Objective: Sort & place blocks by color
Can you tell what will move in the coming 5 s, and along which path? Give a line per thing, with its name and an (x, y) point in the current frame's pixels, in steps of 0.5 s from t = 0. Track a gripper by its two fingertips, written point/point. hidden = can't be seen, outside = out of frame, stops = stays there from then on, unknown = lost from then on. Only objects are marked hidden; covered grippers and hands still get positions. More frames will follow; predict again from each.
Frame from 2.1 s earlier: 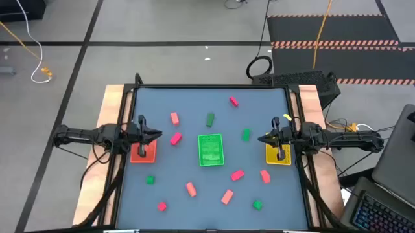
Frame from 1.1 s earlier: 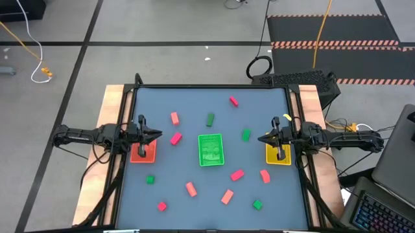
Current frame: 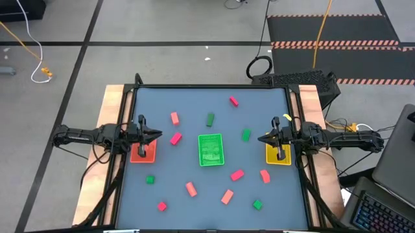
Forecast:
robot's left gripper: (162, 133)/(162, 135) (162, 133)/(162, 135) (162, 133)/(162, 135) (161, 131)/(161, 133) (160, 130)/(160, 132) (160, 117)/(161, 121) (171, 102)/(177, 112) (177, 90)/(183, 101) (171, 88)/(178, 97) (169, 83)/(176, 92) (168, 83)/(175, 92)
robot's right gripper: (258, 140)/(258, 140) (258, 140)/(258, 140) (258, 140)/(258, 140) (258, 139)/(258, 139) (261, 132)/(261, 132) (258, 124)/(260, 113) (235, 123)/(238, 112) (220, 107)/(224, 97) (229, 97)/(235, 88) (232, 101)/(238, 94) (232, 103)/(238, 96)

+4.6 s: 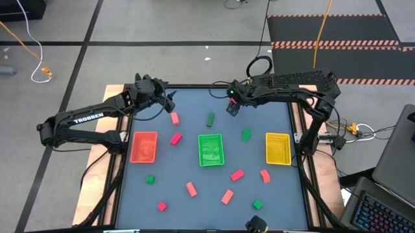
red cylinder block: (233, 102) (233, 101) hidden hidden (251, 102) (263, 122) hidden (278, 151) stops
robot's left gripper: (168, 83)/(176, 91) (168, 84)/(175, 92) (167, 85)/(174, 94) (167, 85)/(174, 94) (167, 84)/(175, 93) (167, 86)/(174, 94) (166, 86)/(174, 95) (166, 87)/(174, 95) (168, 89)/(175, 97) (168, 89)/(175, 98) (171, 92)/(178, 100)
robot's right gripper: (232, 103)/(237, 95) (232, 102)/(238, 95) (234, 105)/(237, 100) (235, 100)/(236, 98) (250, 103)/(252, 102) (267, 128)/(268, 126) (282, 145)/(283, 143) (282, 148)/(286, 143) (259, 137)/(263, 130) (239, 122)/(243, 115) (223, 97)/(228, 90)

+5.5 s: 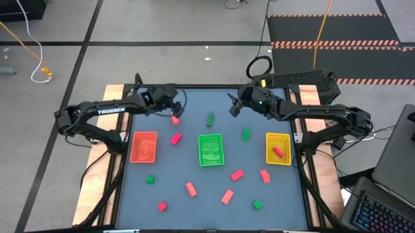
orange rectangular block: (175, 118) (175, 118) (175, 118) (175, 119) (175, 120) (190, 114) (206, 128) (211, 138) (213, 146) stops
robot's left gripper: (172, 96)/(180, 102) (167, 104)/(176, 107) (169, 113)/(178, 116) (170, 118)/(178, 121) (173, 118)/(177, 120) (186, 116)/(190, 119) (210, 127)/(212, 132) (210, 138)/(213, 143) (212, 130)/(217, 140) (203, 105)/(211, 112) (201, 108)/(210, 115)
robot's right gripper: (228, 92)/(233, 86) (230, 89)/(236, 83) (230, 89)/(236, 83) (230, 89)/(236, 83) (230, 89)/(236, 83) (237, 88)/(243, 81) (254, 85)/(261, 79) (261, 83)/(268, 78) stops

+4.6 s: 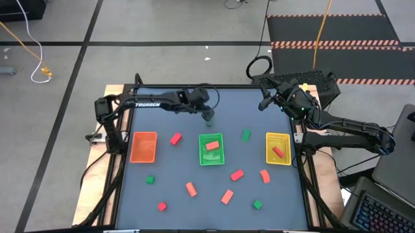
robot's left gripper: (200, 104)/(209, 110) (202, 110)/(210, 116) (204, 111)/(212, 118) (206, 113)/(214, 120) (207, 114)/(214, 120) (208, 115)/(211, 118) (205, 108)/(208, 111) (183, 105)/(186, 109) (165, 116)/(168, 120) (152, 123)/(156, 126) (146, 135)/(149, 137)

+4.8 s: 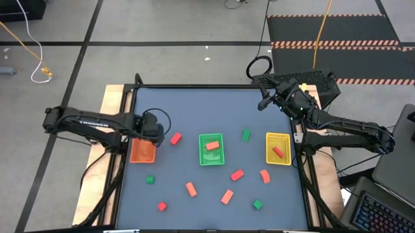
robot's left gripper: (150, 130)/(153, 133) (145, 138)/(149, 140) (144, 137)/(151, 142) (145, 136)/(154, 142) (165, 131)/(172, 137) (169, 127)/(176, 134) (168, 129)/(176, 136) (172, 134)/(179, 141) (171, 137)/(178, 144) (173, 138)/(176, 142) (194, 123)/(196, 127)
robot's right gripper: (259, 83)/(267, 78) (259, 83)/(266, 78) (259, 83)/(266, 78) (259, 83)/(266, 78) (259, 83)/(266, 78) (254, 85)/(261, 80) (251, 85)/(258, 80) (251, 85)/(258, 80) (251, 85)/(258, 80) (251, 85)/(258, 79) (234, 94)/(238, 86)

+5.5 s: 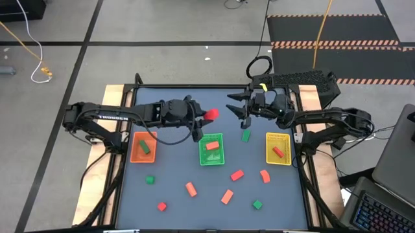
red rectangular block: (211, 115) (216, 113) (217, 112) (218, 111) (226, 102) (243, 98) (250, 101) (252, 106) (250, 111) stops
robot's left gripper: (210, 114)/(212, 120) (216, 113)/(217, 118) (218, 113)/(219, 119) (215, 106)/(218, 117) (201, 99)/(208, 113) (196, 104)/(202, 114) (194, 103)/(200, 112) (193, 99)/(201, 107) stops
robot's right gripper: (227, 104)/(228, 95) (219, 112)/(219, 103) (215, 114)/(215, 105) (214, 112)/(215, 105) (220, 102)/(222, 96) (238, 98)/(241, 93) (244, 101)/(247, 97) (247, 109)/(249, 104) (245, 114)/(247, 109) stops

